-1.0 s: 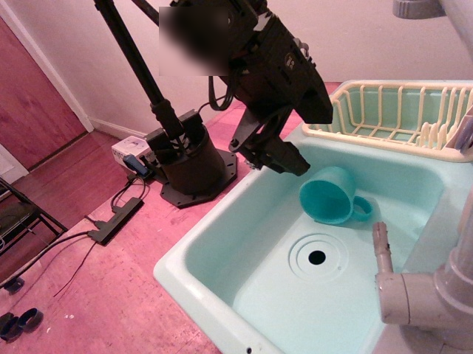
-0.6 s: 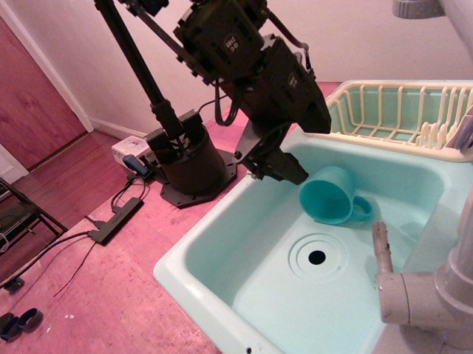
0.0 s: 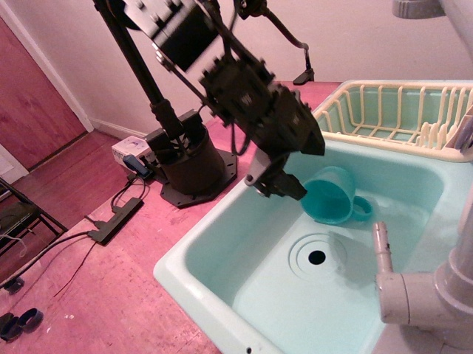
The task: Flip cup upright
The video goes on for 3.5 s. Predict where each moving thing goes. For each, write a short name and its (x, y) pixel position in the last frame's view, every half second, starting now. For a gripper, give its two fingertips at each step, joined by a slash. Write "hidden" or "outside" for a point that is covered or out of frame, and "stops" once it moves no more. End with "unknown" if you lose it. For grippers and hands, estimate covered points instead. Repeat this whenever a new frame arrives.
teal plastic cup: (332, 196) (335, 200) (319, 221) (277, 248) (273, 270) stops
black robot gripper: (302, 195)/(319, 153) (338, 208)/(349, 170) (331, 218)/(335, 194) (280, 241)/(278, 216) (281, 252)/(283, 216) (306, 206)/(311, 162) (313, 171)/(324, 126) (313, 172)/(324, 126)

